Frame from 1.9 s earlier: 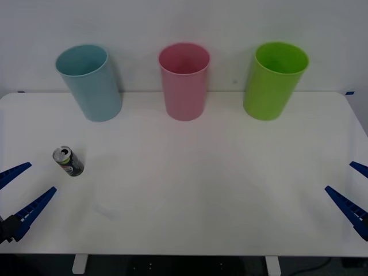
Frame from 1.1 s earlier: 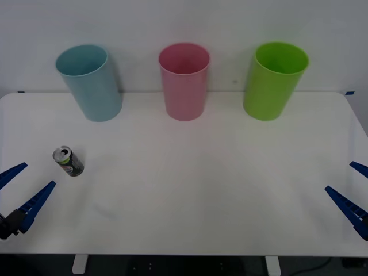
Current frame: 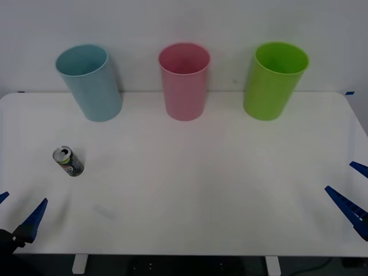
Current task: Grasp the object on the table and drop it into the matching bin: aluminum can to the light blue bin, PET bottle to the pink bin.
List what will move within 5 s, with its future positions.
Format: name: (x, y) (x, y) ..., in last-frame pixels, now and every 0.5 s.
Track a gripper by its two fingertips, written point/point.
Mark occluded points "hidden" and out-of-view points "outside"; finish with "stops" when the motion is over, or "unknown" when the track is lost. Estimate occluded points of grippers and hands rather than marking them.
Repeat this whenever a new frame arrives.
black aluminum soda can: (68, 161) (68, 161) (68, 161) (68, 161) (68, 161) (68, 161) (68, 161) (70, 161) (70, 159) (66, 153) (57, 138)
robot's left gripper: (44, 201)/(8, 195) (49, 202)/(16, 200) (60, 196)/(26, 193) (71, 185)/(39, 183) (80, 174)/(49, 172) (86, 163)/(57, 162) (91, 157)/(62, 156) (86, 156)/(70, 156) (79, 156)/(77, 156) (76, 149)/(74, 149) (67, 136)/(65, 136)

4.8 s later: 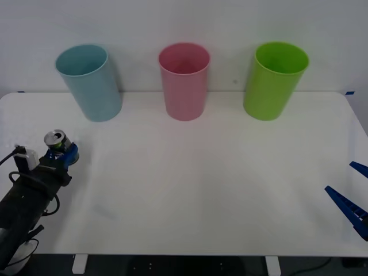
black aluminum soda can: (62, 147) (50, 124) (42, 96) (43, 62) (56, 41) (72, 29) (74, 27) (75, 27) hidden hidden hidden
robot's left gripper: (70, 143)/(68, 143) (60, 120)/(58, 120) (54, 92)/(52, 92) (53, 57)/(50, 57) (67, 31)/(65, 31) (80, 28)/(78, 27) (79, 26)/(77, 25) (81, 26)/(78, 25) (95, 26)/(68, 24) (98, 31)/(66, 31) (86, 45)/(56, 46)

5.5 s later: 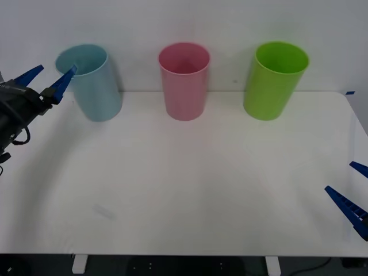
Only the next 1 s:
robot's left gripper: (69, 73)/(42, 69) (40, 108)/(11, 96) (14, 146)/outside

